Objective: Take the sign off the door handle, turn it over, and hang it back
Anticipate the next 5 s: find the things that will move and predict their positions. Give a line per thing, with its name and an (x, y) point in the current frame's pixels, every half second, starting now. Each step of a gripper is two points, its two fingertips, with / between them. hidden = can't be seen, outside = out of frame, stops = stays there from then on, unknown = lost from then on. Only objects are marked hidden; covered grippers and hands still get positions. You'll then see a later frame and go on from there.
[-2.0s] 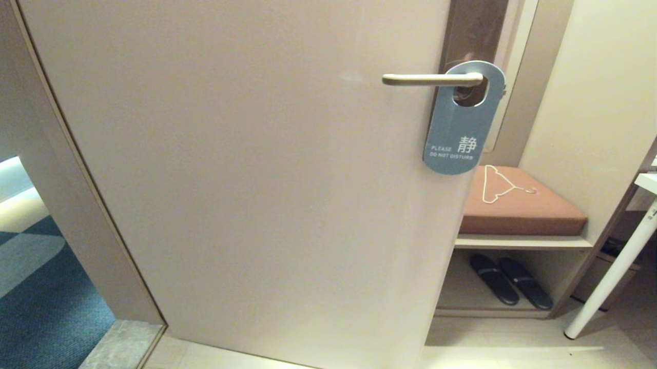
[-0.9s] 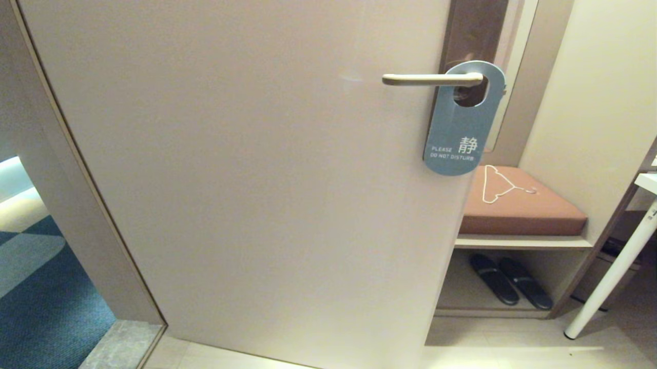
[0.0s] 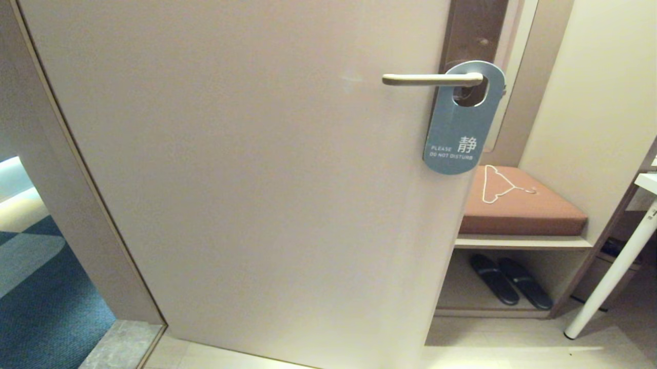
robot's right gripper: outside outside (595, 161)/(596, 160) (582, 146)/(583, 146) (567, 141)/(567, 141) (550, 130)/(550, 130) (532, 139)/(532, 139) (517, 145)/(517, 145) (510, 147)/(508, 144) (509, 149)/(507, 142) (505, 143)/(504, 127)

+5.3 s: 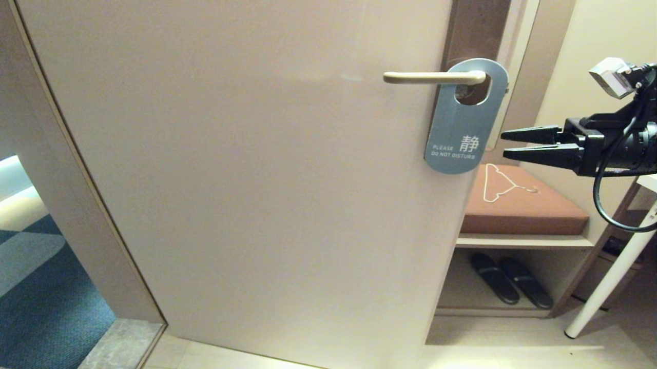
robot's right gripper: (501, 144)/(499, 127) (487, 148)/(483, 129) (478, 154)/(474, 135) (471, 156)/(466, 139) (466, 152)/(460, 136) (461, 153)/(453, 137) (458, 151)/(449, 134) (458, 142)/(449, 125) (460, 140)/(449, 121) (459, 135)/(453, 125) (460, 132)/(460, 131)

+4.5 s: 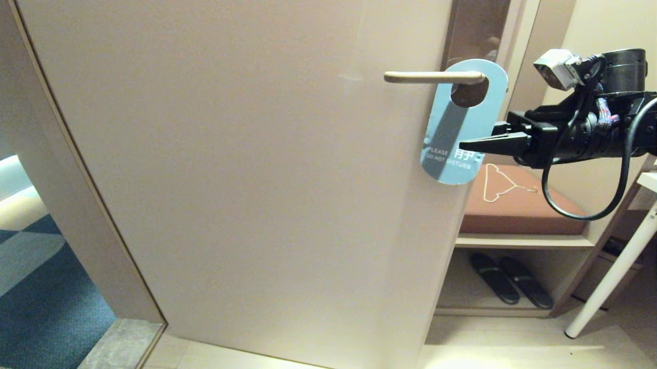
robot's right gripper: (459, 135)/(453, 126) (460, 132)/(460, 131) (463, 138)/(462, 138) (467, 141)/(467, 141) (471, 142)/(471, 142) (473, 147)/(469, 138) (479, 151)/(474, 136) (487, 157)/(485, 138) (476, 167)/(484, 145) (472, 140)/(497, 123) (472, 123)/(502, 106)

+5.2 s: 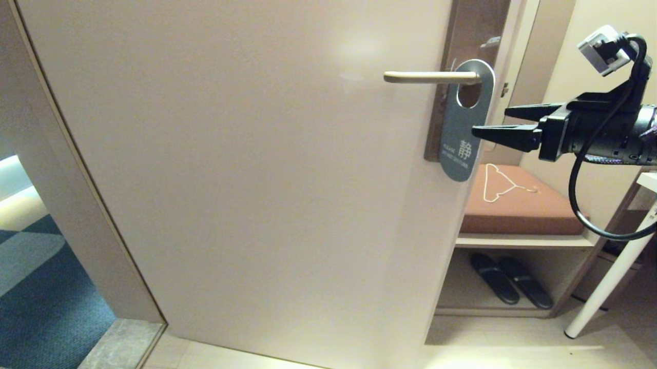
robot's right gripper: (472, 119)/(504, 102) (477, 117)/(512, 100) (486, 119)/(523, 104) (480, 124)/(515, 109) (475, 125)/(509, 110) (475, 129)/(508, 113) (477, 134)/(510, 117) (477, 132)/(505, 113) (492, 129)/(510, 115) (487, 131)/(495, 120) (486, 132)/(483, 123)

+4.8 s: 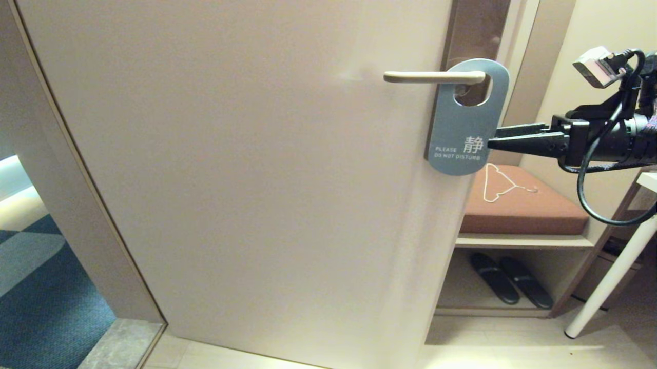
robot's right gripper: (486, 134)/(488, 124) (489, 132)/(477, 125) (476, 127)/(467, 119) (464, 128)/(460, 117) (456, 130)/(453, 119) (453, 128)/(450, 118) (452, 125)/(451, 122) (453, 124)/(453, 123) (456, 122)/(456, 121) (461, 122)/(461, 122) (455, 116)/(455, 116)

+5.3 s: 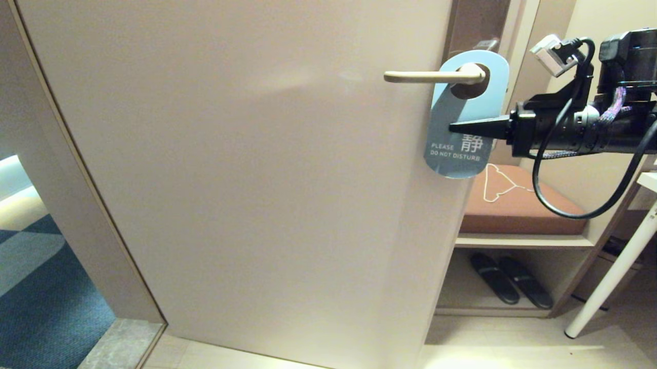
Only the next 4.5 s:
blue do-not-disturb sign: (467, 116) (463, 113) (450, 106) (430, 104) (406, 106) (394, 112) (400, 126) (418, 138) (431, 138) (445, 138)
robot's right gripper: (450, 118)/(450, 118) (448, 116)/(448, 115) (437, 110)/(438, 110) (416, 95)/(417, 95) (400, 93)/(401, 92) (386, 102)/(387, 101) (390, 114)/(391, 114) (416, 127)/(417, 127) (437, 112)/(438, 111) (435, 124)/(435, 123)

